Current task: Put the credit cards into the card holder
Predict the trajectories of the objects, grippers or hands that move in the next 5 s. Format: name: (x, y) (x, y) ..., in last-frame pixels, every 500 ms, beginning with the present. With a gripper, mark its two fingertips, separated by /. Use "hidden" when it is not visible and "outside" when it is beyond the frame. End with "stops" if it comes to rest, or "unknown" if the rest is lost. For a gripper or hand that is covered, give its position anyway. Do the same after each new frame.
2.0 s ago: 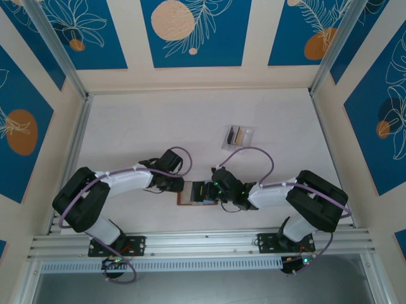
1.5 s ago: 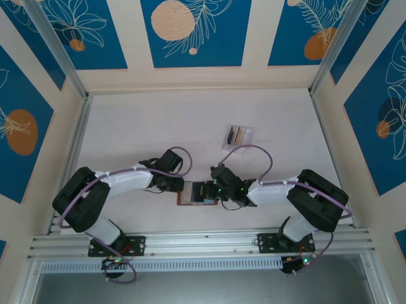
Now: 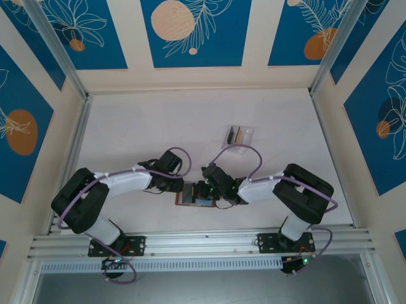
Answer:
robot's left gripper: (177, 187)/(181, 188) (174, 188)/(179, 188) (171, 194)/(171, 194) stops
robot's right gripper: (194, 192)/(194, 192) (191, 193)/(191, 193) (190, 192)/(190, 192) (190, 193)/(190, 193) (188, 194)/(190, 194) (188, 196)/(193, 196) (197, 191)/(204, 189) (202, 195)/(209, 193) (206, 193)/(207, 193) (208, 186)/(209, 185) (204, 182)/(209, 180)

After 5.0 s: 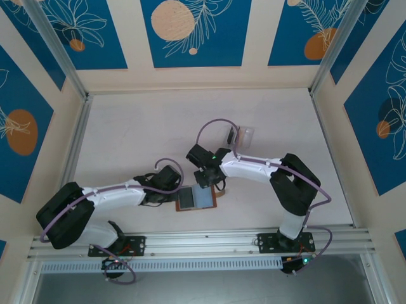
robot's left gripper: (173, 195)/(173, 195) (173, 195)/(173, 195) (173, 195)/(173, 195) (173, 195)/(173, 195) (173, 195)/(173, 195) (172, 196)/(172, 196) (172, 196)/(173, 195) (159, 196)/(165, 194) (167, 200)/(172, 199) (169, 200)/(174, 200) (171, 200)/(174, 200)
robot's right gripper: (204, 182)/(209, 180) (201, 189)/(207, 186) (200, 189)/(203, 188) (201, 188)/(201, 188) (188, 192)/(193, 191) (181, 190)/(190, 190) (176, 185)/(185, 186) (192, 185)/(195, 185) (200, 189)/(208, 188) (202, 194)/(204, 193) (191, 189)/(192, 189)

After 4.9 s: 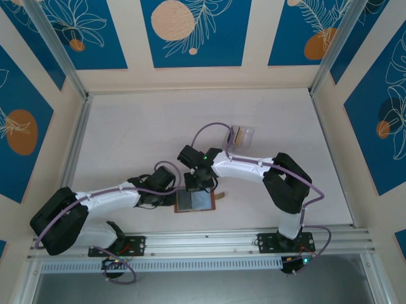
robot's left gripper: (171, 200)/(174, 200) (172, 200)/(175, 200) (166, 201)/(175, 199) (165, 203)/(176, 202) (174, 197)/(183, 197) stops
robot's right gripper: (193, 189)/(194, 189) (178, 192)/(185, 193) (178, 191)/(187, 193) (174, 184)/(185, 185) (202, 156)/(213, 157) (233, 138)/(240, 138) (229, 137)/(235, 138) (230, 143)/(235, 143) stops

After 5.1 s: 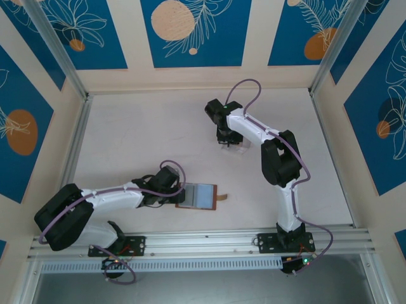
robot's right gripper: (232, 142)/(235, 142) (232, 143)/(235, 143) (233, 143)/(234, 143) (234, 143)/(234, 143) (237, 140)/(237, 140) (241, 139)/(244, 140) (232, 133)/(239, 134) (234, 133)/(237, 133) (232, 136)/(237, 136) (234, 136)/(238, 136) (238, 136)/(238, 136)

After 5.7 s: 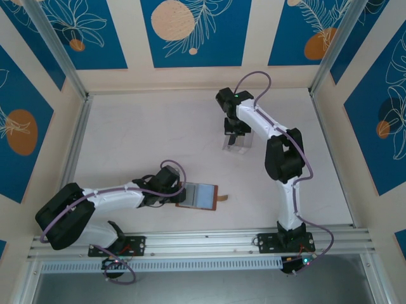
gold credit card: hidden hidden (203, 175) (202, 178) (208, 184) (210, 186) (209, 186) (209, 187) (208, 190) (208, 192) (206, 193)
robot's left gripper: (177, 196)/(184, 196) (178, 195)/(184, 195) (183, 194)/(188, 194) stops
robot's right gripper: (240, 134)/(240, 134) (231, 142)/(232, 142) (205, 176)/(206, 176) (205, 180)/(205, 180) (213, 188)/(213, 188) (212, 187)/(212, 187) (211, 188)/(211, 188) (209, 187)/(210, 187) (209, 188)/(210, 188) (212, 195)/(212, 195) (210, 197)/(211, 197)

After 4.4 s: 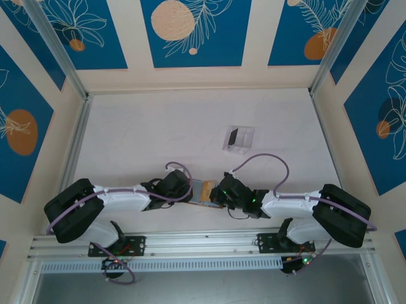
gold credit card: (208, 191) (206, 193) (205, 194) (202, 193) (199, 192) (197, 192) stops
robot's right gripper: (212, 194)/(212, 194) (210, 197)/(211, 197) (210, 198)/(210, 198) (202, 195)/(202, 196) (199, 194)/(203, 196) (204, 193)/(204, 193) (202, 195)/(202, 195) (199, 193)/(199, 193) (212, 186)/(218, 185) (212, 188)/(214, 188) (211, 184)/(212, 184)

